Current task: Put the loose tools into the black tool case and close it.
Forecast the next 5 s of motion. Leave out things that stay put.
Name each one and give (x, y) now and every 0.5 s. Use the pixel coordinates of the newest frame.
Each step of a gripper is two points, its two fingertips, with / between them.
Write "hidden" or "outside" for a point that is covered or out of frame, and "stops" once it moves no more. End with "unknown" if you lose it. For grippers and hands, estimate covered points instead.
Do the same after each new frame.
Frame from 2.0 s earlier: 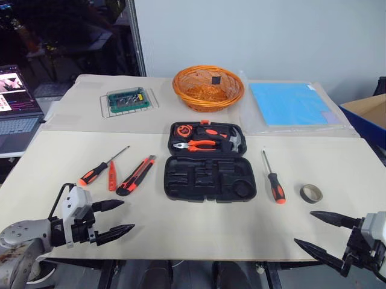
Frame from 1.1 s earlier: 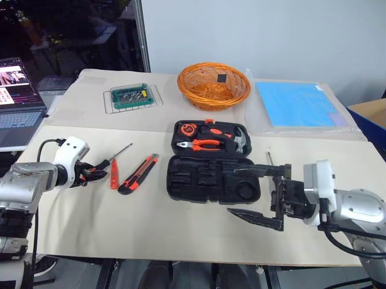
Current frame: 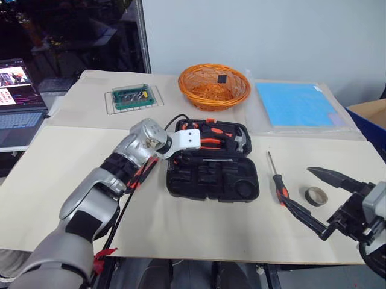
black and orange screwdriver: (279, 184) (280, 184) (278, 183) (277, 183) (272, 181) (253, 175) (233, 170) (221, 166) (221, 170) (220, 172) (220, 173)
left gripper: (189, 157)/(188, 161) (200, 141)/(201, 157) (205, 143)/(209, 156) (208, 149)/(212, 159) (200, 156)/(206, 171) (183, 164)/(190, 182) (165, 171)/(173, 192) (154, 175)/(163, 198) (156, 172)/(166, 195) (157, 170)/(167, 193) (147, 168)/(159, 187)
right gripper: (306, 169)/(280, 196) (301, 169)/(274, 196) (303, 169)/(276, 192) (306, 170)/(279, 188) (295, 170)/(272, 182) (267, 167)/(251, 177) (238, 164)/(231, 171) (220, 162)/(218, 167) (220, 158)/(219, 163) (221, 161)/(220, 166) (230, 160)/(227, 166)

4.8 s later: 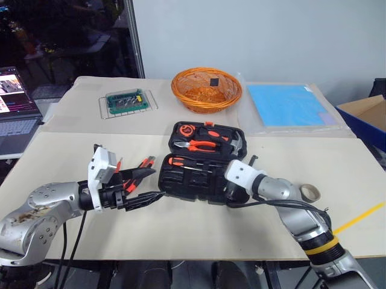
orange voltage tester pen: (113, 172) (115, 172) (110, 176) (113, 175) (134, 173) (172, 173) (188, 173) (187, 173) (186, 173) stops
left gripper: (156, 170)/(166, 193) (133, 166)/(150, 179) (109, 161)/(127, 169) (111, 171)/(121, 175) (132, 173)/(135, 176) (167, 172)/(168, 176) (183, 169)/(182, 177) (185, 163)/(183, 176) (189, 158)/(186, 165) (184, 169)/(183, 174) (151, 153)/(159, 158)
right gripper: (226, 170)/(224, 176) (236, 144)/(231, 151) (251, 163)/(239, 194) (247, 164)/(234, 196) (251, 169)/(237, 200) (266, 178)/(249, 208) (273, 184)/(255, 213) (273, 183)/(254, 212) (271, 179)/(253, 209) (268, 177)/(252, 208) (261, 174)/(246, 204)

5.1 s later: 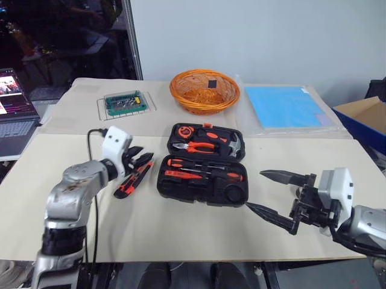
orange and black utility knife: (134, 179) (136, 176) (174, 173) (193, 182) (194, 189) (195, 193) stops
left gripper: (144, 148)/(154, 154) (136, 172)/(147, 178) (164, 172)/(173, 184) (178, 175)/(185, 190) (183, 177)/(186, 189) (193, 173)/(192, 179) (198, 170)/(199, 179) (202, 166)/(205, 178) (209, 165)/(210, 188) (213, 171)/(215, 201) (209, 172)/(213, 203)
right gripper: (259, 173)/(245, 203) (256, 172)/(242, 203) (273, 179)/(258, 208) (285, 182)/(269, 214) (285, 182)/(269, 217) (282, 182)/(266, 216) (294, 185)/(275, 213) (305, 188)/(283, 210) (319, 197)/(297, 212) (307, 190)/(293, 199) (305, 190)/(298, 197)

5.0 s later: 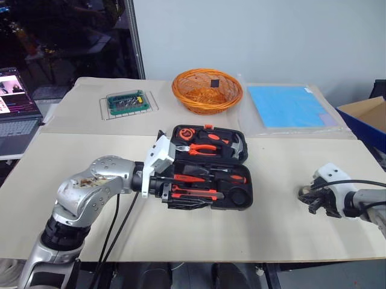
black and orange screwdriver: (193, 167) (192, 167) (192, 167) (188, 167) (192, 166) (193, 167) (191, 167) (188, 167) (187, 164) (187, 158) (186, 164)
black and orange screwdriver: (222, 177) (221, 177) (222, 177) (219, 176) (222, 176) (223, 176) (221, 176) (219, 176) (218, 173) (218, 168) (217, 175)
orange voltage tester pen: (186, 178) (186, 178) (186, 178) (183, 178) (186, 178) (187, 178) (185, 178) (183, 178) (182, 175) (182, 170) (180, 176)
orange and black utility knife: (195, 194) (195, 194) (195, 194) (192, 193) (196, 193) (196, 193) (194, 193) (192, 193) (191, 190) (191, 185) (188, 192)
roll of black tape: (309, 194) (309, 194) (308, 193) (258, 177) (239, 194) (242, 195) (239, 195) (236, 196) (235, 193) (234, 188) (233, 197)
black tool case: (208, 168) (207, 168) (207, 168) (203, 167) (207, 167) (208, 167) (206, 167) (204, 167) (203, 162) (203, 153) (203, 155)
left gripper: (209, 172)/(213, 203) (207, 171)/(212, 204) (207, 169)/(212, 200) (184, 178)/(189, 208) (169, 184)/(173, 215) (170, 177)/(175, 206) (176, 157)/(177, 175) (181, 137)/(179, 144) (176, 132)/(175, 139) (171, 124)/(171, 137) (167, 126)/(168, 131)
right gripper: (305, 190)/(298, 197) (305, 188)/(302, 193) (304, 191)/(300, 195) (258, 177)/(253, 182) (236, 196)/(233, 203) (236, 188)/(239, 198) (239, 163)/(240, 170) (242, 139)/(242, 143) (241, 135)/(239, 141) (244, 134)/(241, 141) (249, 144)/(247, 149)

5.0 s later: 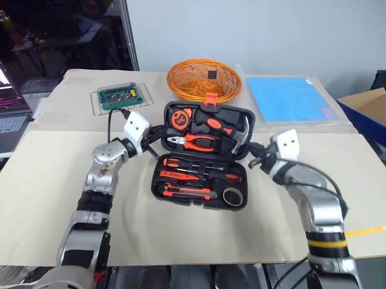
roll of black tape: (233, 197) (231, 205) hidden hidden hidden hidden hidden hidden hidden hidden hidden
black tool case: (203, 155) (202, 176) (197, 185) (189, 167) (183, 157) (182, 155) (181, 153) (180, 153) (178, 153) (175, 152) (174, 151)
left gripper: (167, 126)/(168, 131) (137, 153)/(142, 165) (136, 184)/(134, 204) (153, 184)/(153, 206) (162, 180)/(164, 201) (166, 175)/(170, 193) (169, 170)/(176, 185) stops
right gripper: (249, 144)/(247, 149) (265, 172)/(259, 182) (256, 223)/(255, 226) (237, 184)/(236, 187) (224, 162)/(221, 166) (214, 166)/(206, 171) (204, 170)/(191, 176) (201, 169)/(193, 173) (196, 170)/(185, 175) (195, 168)/(190, 171) (195, 163)/(193, 166)

